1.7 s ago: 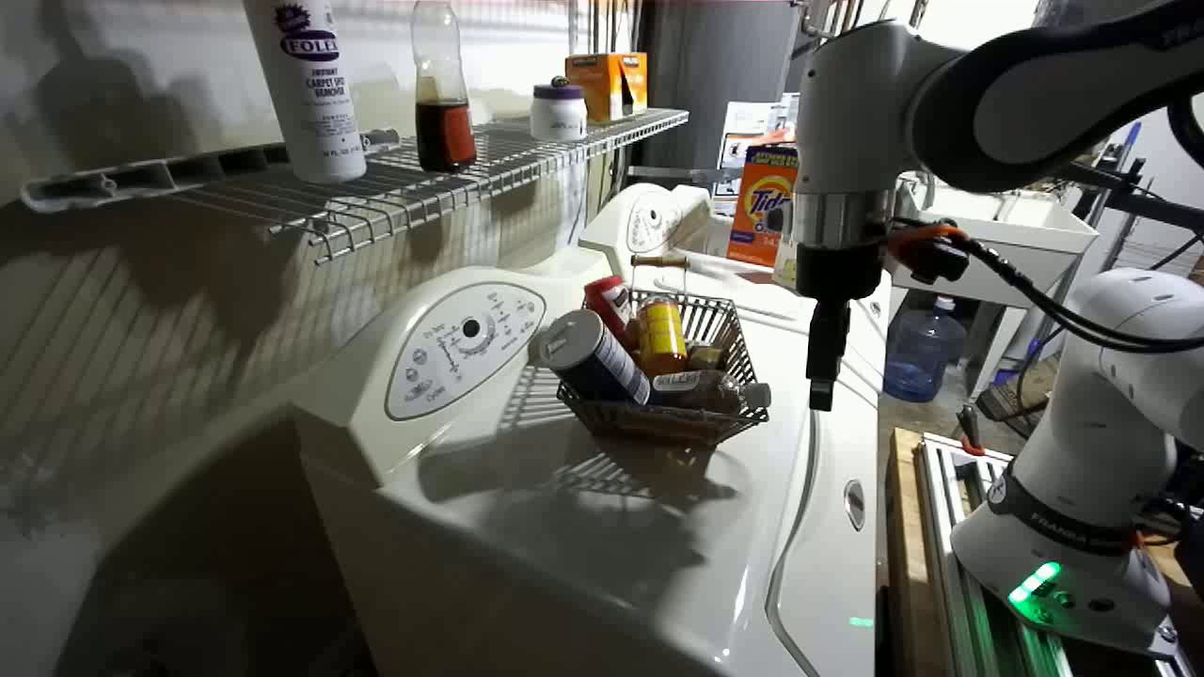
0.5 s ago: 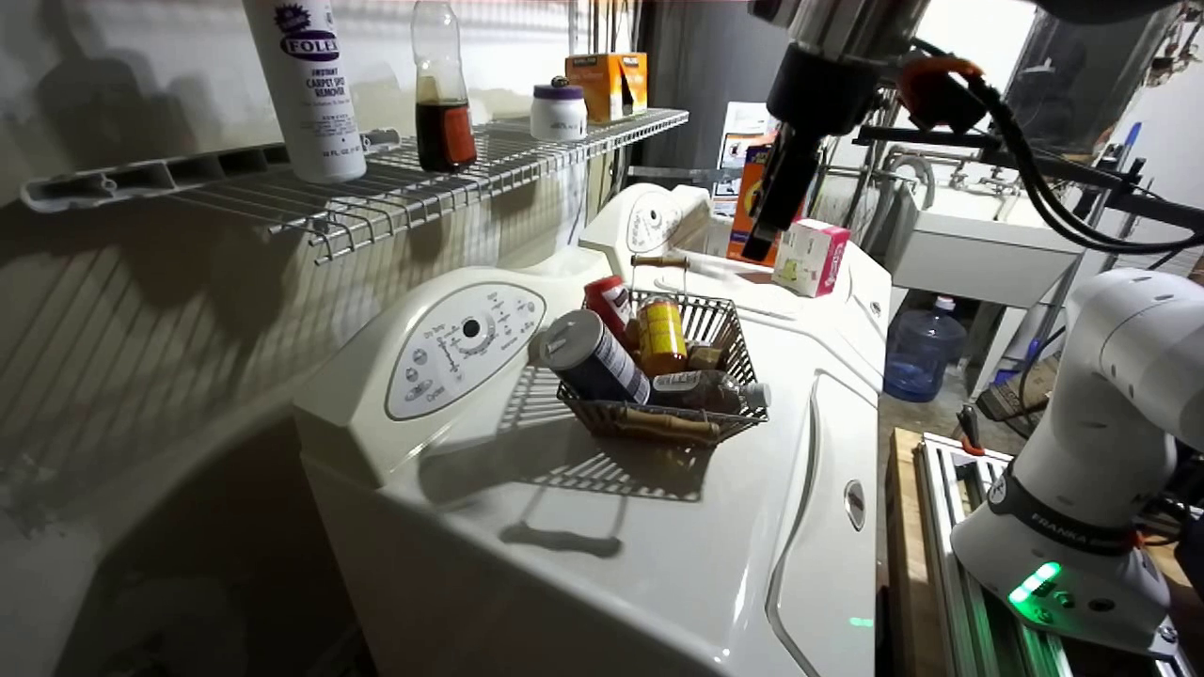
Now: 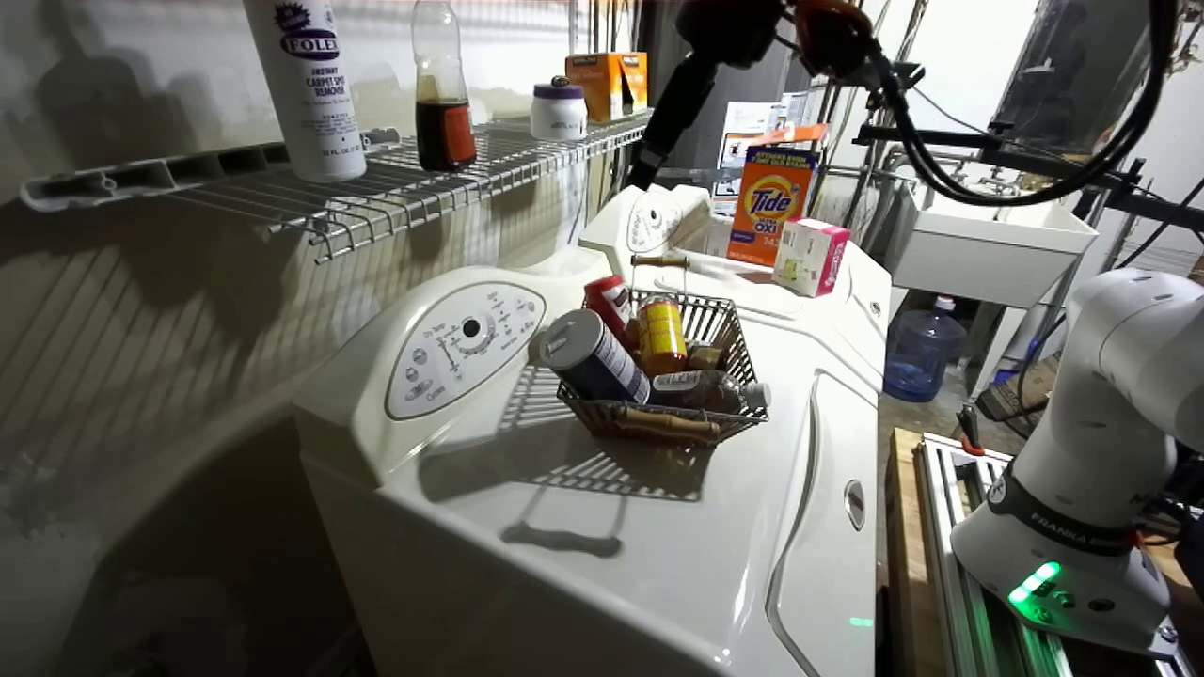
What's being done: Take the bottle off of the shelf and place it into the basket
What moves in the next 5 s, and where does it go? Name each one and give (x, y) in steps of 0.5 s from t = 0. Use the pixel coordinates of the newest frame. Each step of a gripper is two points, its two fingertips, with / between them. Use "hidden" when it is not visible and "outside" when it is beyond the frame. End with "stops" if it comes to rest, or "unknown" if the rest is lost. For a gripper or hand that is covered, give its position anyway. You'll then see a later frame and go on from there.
gripper: (659, 156)/(640, 183) (611, 136)/(585, 156) (588, 108)/(558, 121) (541, 34)/(505, 34) outside outside outside outside outside outside outside

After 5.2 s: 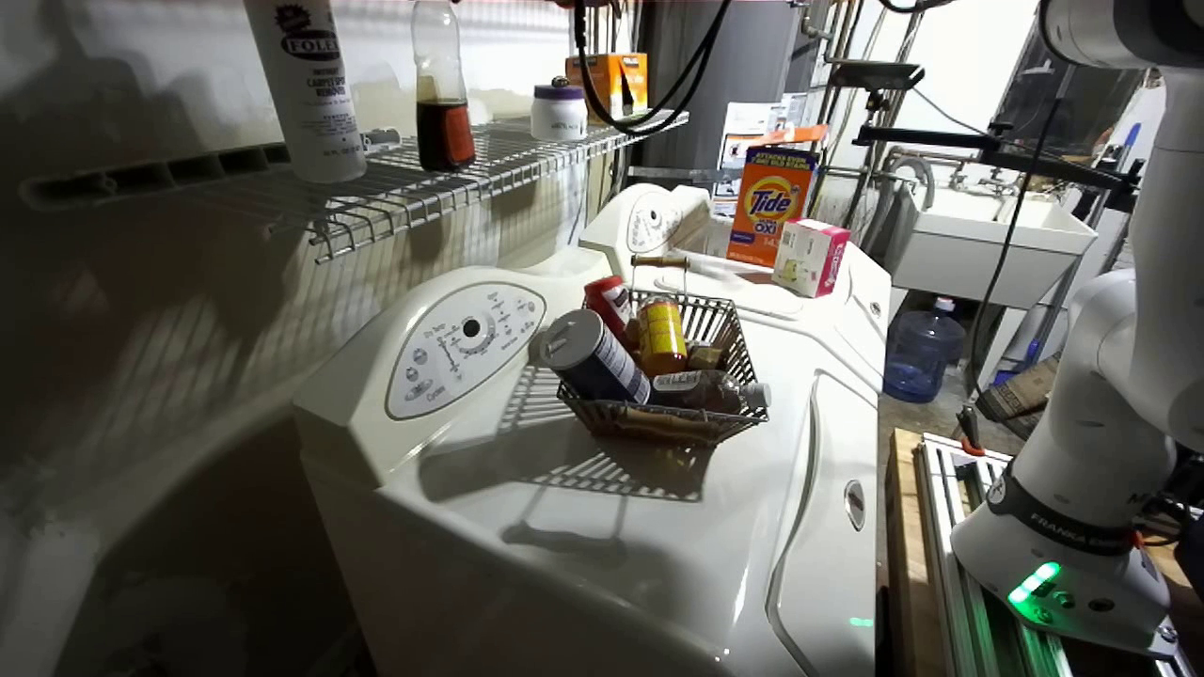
clear bottle with dark liquid and yellow cap: (438, 73) (438, 73) (438, 72) (436, 68) (478, 75) (533, 87) (577, 118) (594, 177) (599, 227) (601, 256) (603, 276)
gripper: outside outside outside outside outside outside (571, 31)/(554, 31) (586, 107)/(570, 111) (593, 157)/(578, 162) (597, 191)/(584, 197) (600, 212)/(587, 219)

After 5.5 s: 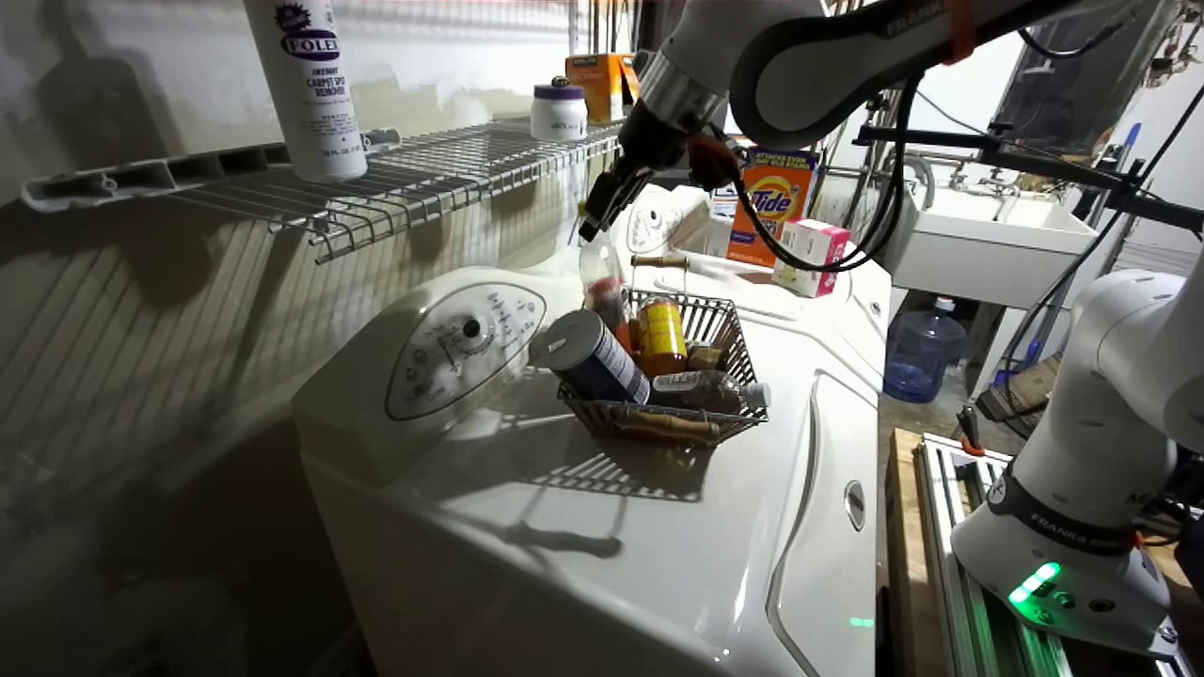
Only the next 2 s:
gripper: (600, 226)/(585, 235) (609, 206)/(581, 221) (640, 186)/(617, 205) (685, 170)/(672, 191) (701, 175)/(695, 196)

